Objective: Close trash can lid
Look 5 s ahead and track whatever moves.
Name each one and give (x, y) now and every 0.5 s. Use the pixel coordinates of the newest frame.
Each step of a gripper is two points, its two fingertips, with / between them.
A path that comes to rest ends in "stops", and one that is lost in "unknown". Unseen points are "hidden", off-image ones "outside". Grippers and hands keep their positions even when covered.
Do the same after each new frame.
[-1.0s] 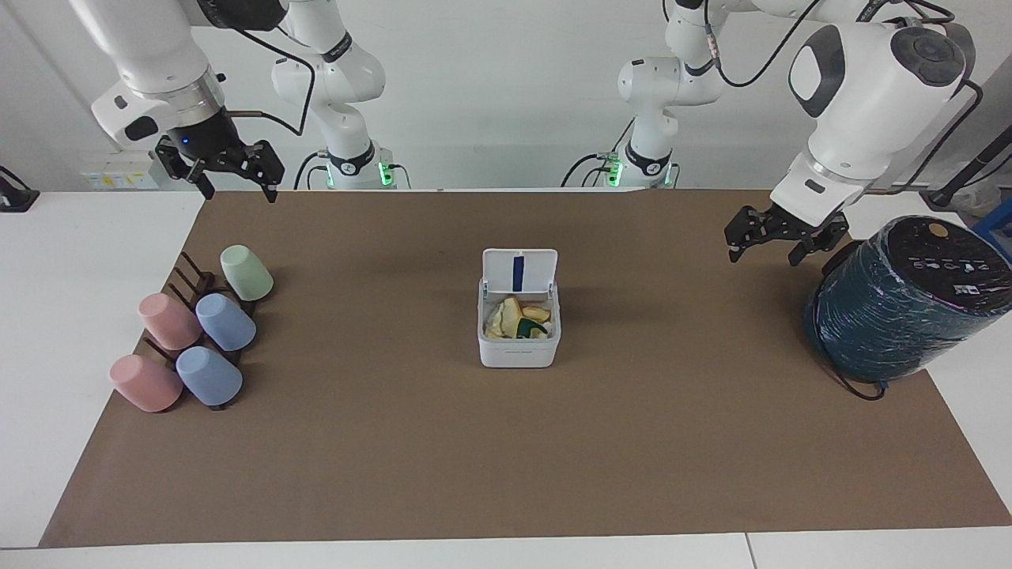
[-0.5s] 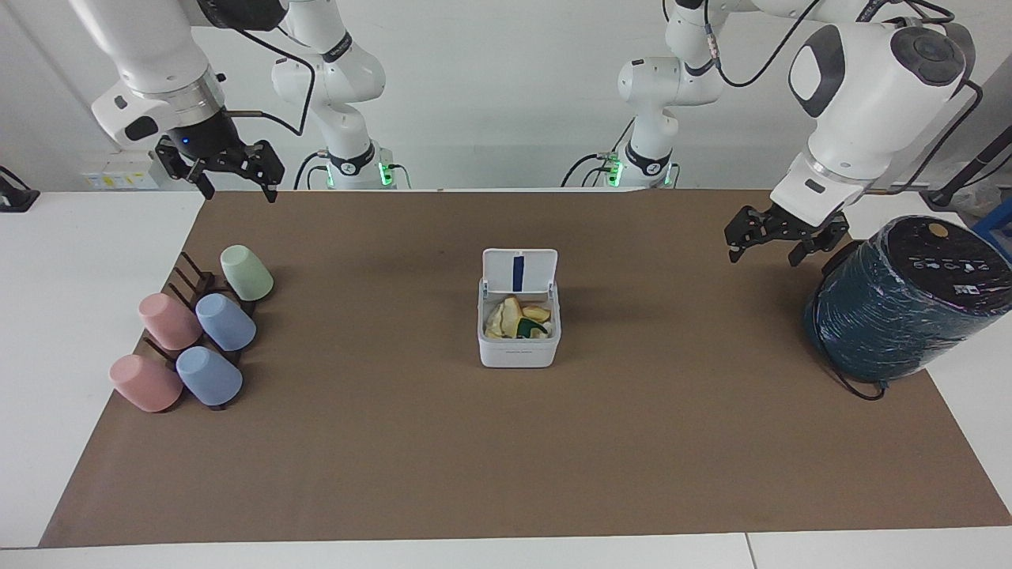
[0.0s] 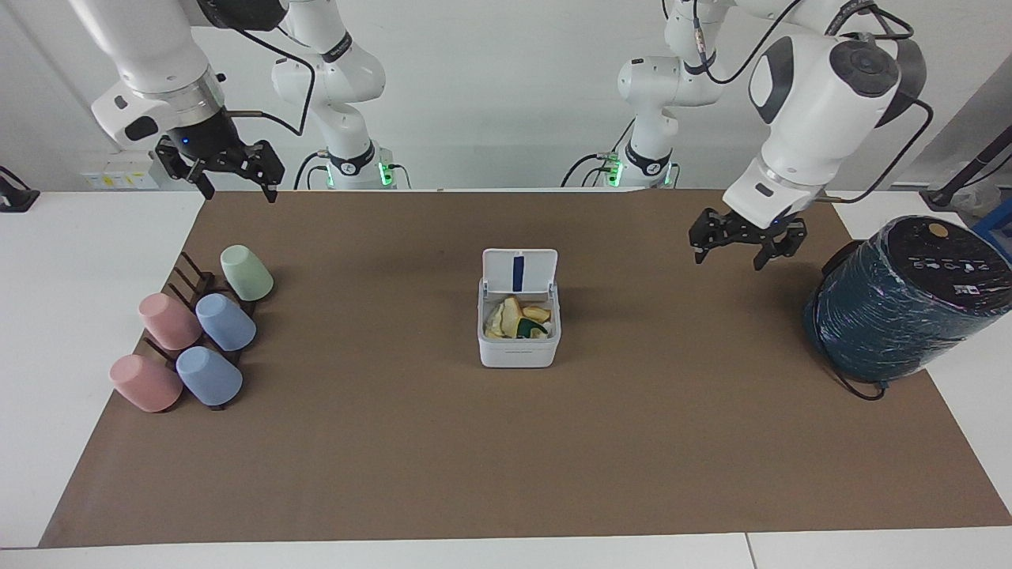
white trash can lid: (519, 270) (519, 270) (519, 270) (519, 270) (519, 284) (519, 300) stops
robot's left gripper: (705, 260)/(760, 265) (626, 245)/(647, 246) (560, 230)/(575, 231) (533, 252)/(548, 253) (520, 284)/(534, 285) (521, 306)/(534, 306) (518, 314)/(531, 314) (518, 314)/(531, 314) (524, 316)/(526, 316) stops

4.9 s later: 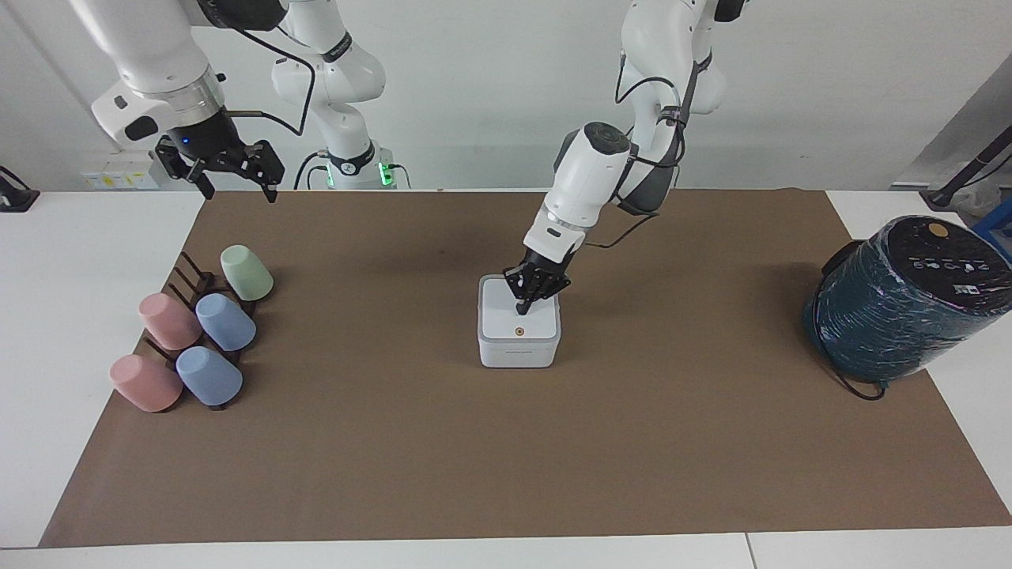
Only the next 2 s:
robot's left gripper: (521, 314)/(522, 314) (567, 309)/(567, 309) (678, 288)/(679, 288) (754, 250)/(757, 250) (738, 240)/(786, 241)

